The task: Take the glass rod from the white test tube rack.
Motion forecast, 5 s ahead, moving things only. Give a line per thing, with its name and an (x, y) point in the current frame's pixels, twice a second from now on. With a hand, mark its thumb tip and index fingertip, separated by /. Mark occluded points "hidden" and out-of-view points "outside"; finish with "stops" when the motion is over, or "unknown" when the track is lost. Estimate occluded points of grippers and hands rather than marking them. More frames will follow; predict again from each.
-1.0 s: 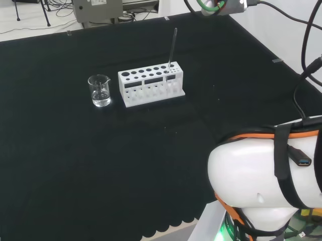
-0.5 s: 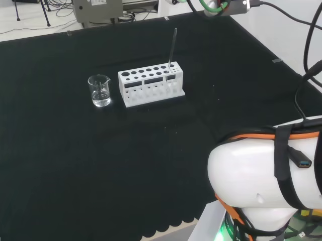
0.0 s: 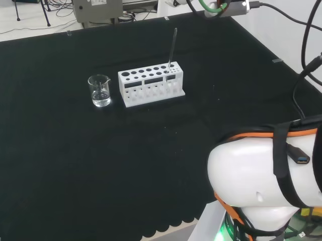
white robot hand: (170, 4)/(167, 1) (170, 5)/(167, 1) (166, 5)/(164, 1) (162, 3)/(160, 1) (162, 5)/(159, 2) (163, 8)/(161, 5) (166, 13)/(163, 8) (169, 19)/(168, 13) (169, 25)/(168, 20) (165, 32)/(166, 26) (166, 35)/(168, 27)

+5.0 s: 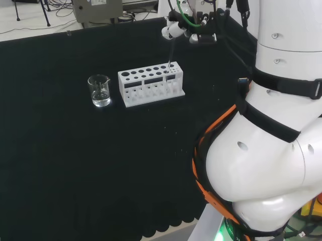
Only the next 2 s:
clear glass rod: (171, 60) (170, 60) (168, 60) (168, 59) (168, 47)
white robot hand: (166, 35)/(168, 27) (170, 37)/(169, 31) (169, 37)/(167, 31) (170, 35)/(166, 31) (168, 23)/(164, 20)

